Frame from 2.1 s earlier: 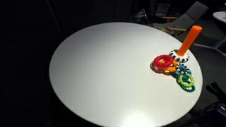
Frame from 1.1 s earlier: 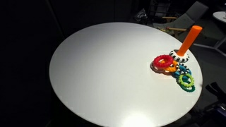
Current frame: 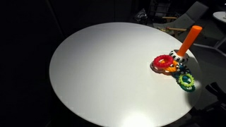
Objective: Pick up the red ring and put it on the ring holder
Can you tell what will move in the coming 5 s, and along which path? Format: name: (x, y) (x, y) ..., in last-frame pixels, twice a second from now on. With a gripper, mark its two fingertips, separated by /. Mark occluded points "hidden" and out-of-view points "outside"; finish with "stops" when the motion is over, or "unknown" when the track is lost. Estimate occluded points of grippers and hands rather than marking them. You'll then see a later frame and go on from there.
gripper: outside outside/(225, 18) (222, 21)/(212, 25) (219, 26)/(209, 31) (202, 40)/(192, 45) (190, 48)/(179, 53) (183, 51)/(171, 56) (180, 52)/(168, 56) (178, 54)/(167, 58) (175, 56)/(167, 58) (174, 56)/(168, 58)

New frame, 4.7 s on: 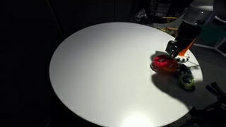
red ring: (163, 61) (164, 60) (164, 60) (164, 60) (163, 56) (162, 51) (162, 49) (162, 48) stops
gripper: (174, 56)/(167, 58) (173, 57)/(168, 59) (172, 58)/(168, 59) (172, 58)/(168, 59) (170, 52)/(167, 53) (174, 41)/(171, 41) (183, 29)/(179, 29) (186, 28)/(180, 28) (191, 29)/(178, 30) (189, 31)/(176, 32) (186, 31)/(173, 32)

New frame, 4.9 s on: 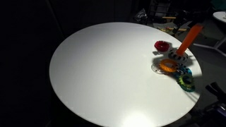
gripper: (187, 32)/(174, 33) (185, 26)/(172, 27) (184, 24)/(171, 25) (180, 29)/(168, 30) (175, 34)/(163, 35) (170, 38)/(159, 40) (166, 42)/(156, 45) (164, 42)/(155, 45) (164, 41)/(155, 44) (162, 38)/(153, 41) (162, 40)/(153, 43)

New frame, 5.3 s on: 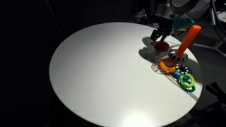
red ring: (162, 46) (162, 46) (160, 46) (162, 39) (165, 31) (170, 22) (185, 14) (200, 11) (206, 13) (203, 19) (200, 22)
gripper: (161, 42)/(152, 45) (160, 44)/(151, 47) (159, 46)/(152, 48) (158, 45)/(155, 46) (160, 36)/(157, 37) (167, 22)/(164, 24) (181, 13)/(178, 14) (200, 12)/(196, 13) (204, 15)/(200, 16) (200, 20)/(197, 21) (196, 24)/(192, 26)

